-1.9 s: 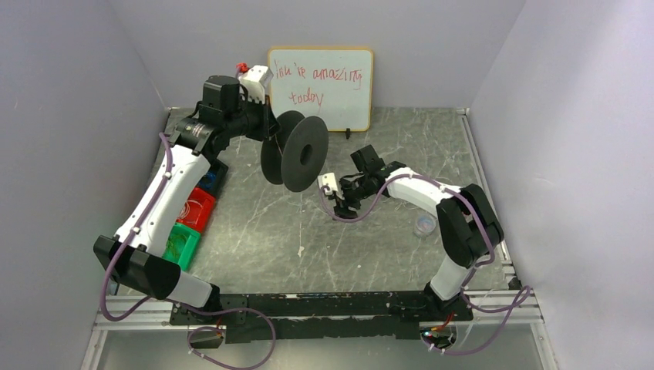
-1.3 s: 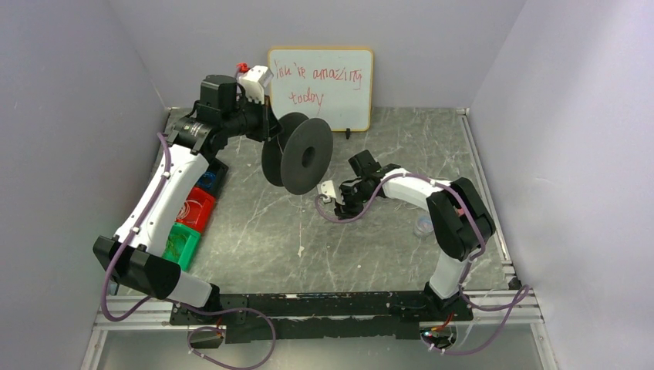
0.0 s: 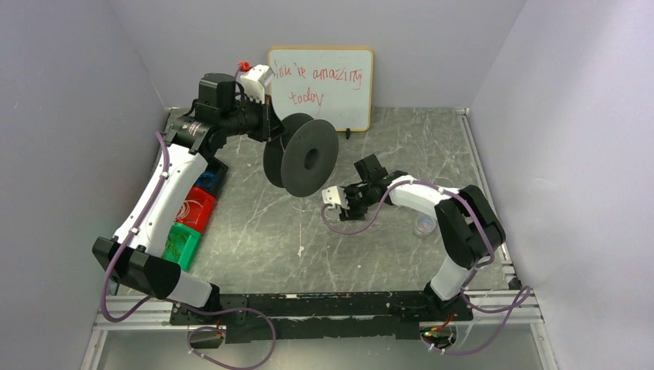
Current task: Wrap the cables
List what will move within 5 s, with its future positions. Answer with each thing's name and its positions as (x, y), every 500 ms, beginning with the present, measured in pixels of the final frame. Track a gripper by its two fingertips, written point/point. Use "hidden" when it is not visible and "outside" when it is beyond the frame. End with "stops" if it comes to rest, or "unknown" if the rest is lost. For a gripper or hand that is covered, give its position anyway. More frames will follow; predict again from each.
dark grey spool: (300, 154) (295, 169) (290, 184) (285, 189) (281, 178) (277, 165) (280, 152) (283, 146) (284, 150) (283, 145) (280, 145)
thin white cable: (338, 208) (354, 195) (370, 182) (374, 180) (359, 197) (345, 213) (344, 214) (345, 212) (348, 207) stops
robot's left gripper: (286, 130)/(287, 130) (283, 132)/(283, 132) (278, 160)/(279, 161) (279, 164)/(280, 164) (274, 152)/(275, 152) (265, 142)/(265, 142) (258, 128)/(259, 128) (264, 125)/(264, 125) (264, 133)/(265, 133) (258, 129)/(259, 130) (257, 125)/(257, 125)
robot's right gripper: (343, 219)/(339, 205) (351, 191)/(351, 191) (367, 138)/(367, 138) (346, 130)/(346, 130) (322, 173)/(322, 173) (306, 207)/(306, 207) (305, 220)/(305, 220) (320, 203)/(320, 203) (326, 198)/(326, 198) (329, 205)/(329, 205) (330, 215)/(330, 215)

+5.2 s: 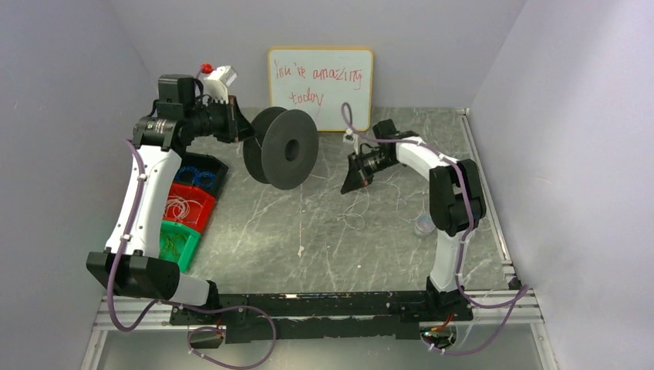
dark grey spool: (281, 147) (296, 187) (299, 189) (301, 188) (301, 187) (300, 186) (298, 183) (296, 181) (289, 173) (279, 160) (271, 139)
thin white cable: (362, 200) (368, 189) (358, 187) (354, 187) (352, 187) (351, 187) (346, 188) (342, 189) (338, 194) (339, 206) (339, 207)
robot's left gripper: (257, 133)/(258, 133) (281, 168)/(282, 168) (291, 171)/(291, 171) (293, 168)/(294, 168) (294, 171)/(296, 172) (292, 174)/(292, 175) (289, 172)/(290, 172) (289, 167)/(289, 167) (277, 163)/(277, 163) (264, 152)/(265, 152) (255, 133)/(255, 133)
robot's right gripper: (341, 192)/(341, 192) (342, 163)/(342, 163) (339, 175)/(339, 175) (332, 173)/(332, 173) (332, 171)/(332, 171) (333, 171)/(333, 171) (333, 161)/(333, 161) (312, 165)/(312, 165) (299, 178)/(299, 178) (292, 208)/(292, 208) (299, 215)/(299, 215)

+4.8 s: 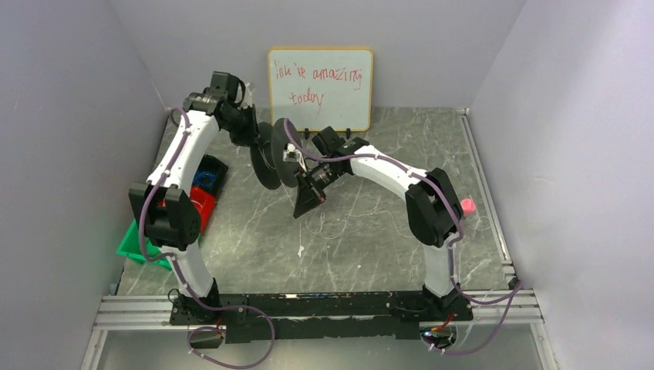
dark grey spool: (275, 153) (266, 122) (280, 133) (293, 147) (302, 159) (295, 159) (278, 142) (260, 126) (248, 112) (248, 104) (266, 115)
thin white cable: (340, 213) (338, 200) (356, 197) (370, 194) (373, 192) (365, 186) (346, 190) (326, 194) (316, 197) (324, 198) (317, 191)
robot's left gripper: (262, 146)/(262, 145) (247, 118)/(248, 118) (255, 130)/(255, 130) (273, 152)/(273, 152) (280, 160)/(280, 160) (278, 160)/(278, 160) (272, 150)/(273, 150) (253, 140)/(253, 140) (234, 120)/(235, 120) (233, 111)/(233, 111) (249, 119)/(250, 119)
robot's right gripper: (294, 217)/(294, 217) (315, 202)/(315, 202) (331, 183)/(331, 183) (351, 162)/(351, 162) (353, 152)/(353, 153) (333, 149)/(333, 149) (310, 176)/(310, 176) (302, 208)/(302, 207) (304, 219)/(304, 218) (317, 220)/(317, 220) (329, 181)/(335, 171)

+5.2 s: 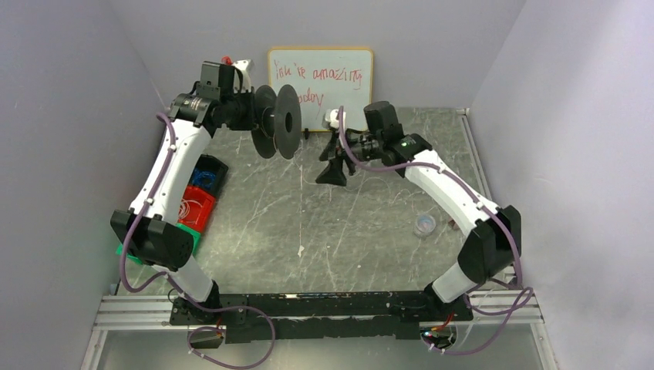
dark grey spool: (276, 122) (272, 116) (267, 111) (259, 103) (268, 105) (299, 150) (295, 154) (299, 163) (293, 164) (287, 161) (278, 141)
thin white cable: (313, 187) (314, 188) (316, 189) (318, 188) (339, 172) (356, 173) (353, 160) (334, 178) (330, 198) (337, 207) (338, 210)
robot's left gripper: (259, 125)/(259, 125) (260, 124)/(260, 124) (259, 121)/(260, 121) (243, 111)/(243, 110) (247, 112)/(248, 112) (278, 149)/(279, 149) (276, 155)/(276, 155) (280, 160)/(281, 160) (278, 159)/(278, 159) (274, 158)/(274, 158) (274, 149)/(275, 149)
robot's right gripper: (316, 180)/(319, 160) (301, 179)/(307, 157) (301, 181)/(309, 163) (322, 173)/(322, 173) (351, 159)/(351, 159) (364, 152)/(364, 152) (361, 126)/(361, 126) (327, 142)/(327, 142) (305, 169)/(305, 169) (290, 178)/(290, 178) (285, 185)/(285, 185)

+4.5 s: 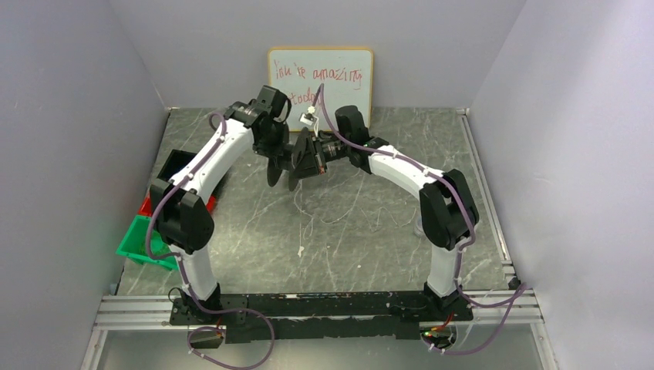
dark grey spool: (286, 160) (277, 139) (268, 117) (265, 105) (271, 121) (271, 134) (284, 152) (295, 164) (295, 162) (284, 153) (270, 138)
thin white cable: (337, 207) (338, 210) (338, 213) (341, 203) (351, 195) (356, 191) (360, 184) (358, 183) (349, 191) (336, 194) (319, 197)
robot's left gripper: (273, 157)/(273, 157) (273, 148)/(273, 148) (257, 127)/(257, 127) (246, 115)/(247, 115) (249, 127)/(249, 127) (249, 138)/(249, 138) (268, 165)/(268, 165) (278, 160)/(278, 160) (277, 157)/(277, 157) (269, 150)/(269, 150) (254, 136)/(255, 136)
robot's right gripper: (289, 179)/(289, 179) (286, 186)/(286, 186) (295, 198)/(295, 198) (313, 183)/(313, 183) (330, 171)/(330, 171) (339, 166)/(339, 166) (342, 156)/(342, 156) (329, 153)/(329, 153) (308, 173)/(308, 172) (299, 185)/(299, 185) (294, 204)/(294, 204)

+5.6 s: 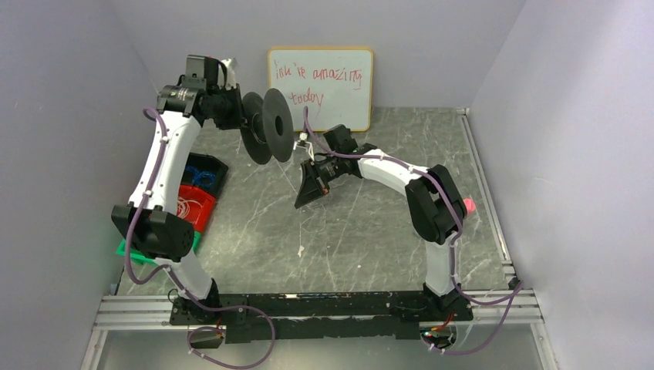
dark grey spool: (267, 126) (271, 126) (277, 136) (283, 148) (291, 157) (293, 157) (288, 155) (289, 154) (290, 153) (280, 147) (284, 146)
thin white cable: (315, 197) (317, 200) (326, 199) (332, 195) (336, 188) (342, 181) (342, 175) (337, 177) (332, 179) (326, 183) (325, 188)
robot's left gripper: (249, 125)/(249, 125) (251, 125)/(251, 125) (257, 133)/(257, 133) (255, 144)/(256, 144) (267, 158)/(267, 158) (271, 154)/(272, 155) (270, 153)/(271, 154) (273, 156)/(274, 157) (273, 152)/(273, 152) (269, 146)/(269, 146) (271, 142)/(271, 142)
robot's right gripper: (295, 207)/(295, 207) (305, 198)/(305, 198) (316, 186)/(316, 186) (325, 175)/(325, 175) (331, 163)/(331, 163) (332, 159)/(332, 159) (327, 158)/(327, 159) (318, 158)/(318, 158) (317, 162)/(317, 162) (299, 174)/(299, 174) (293, 191)/(293, 191)

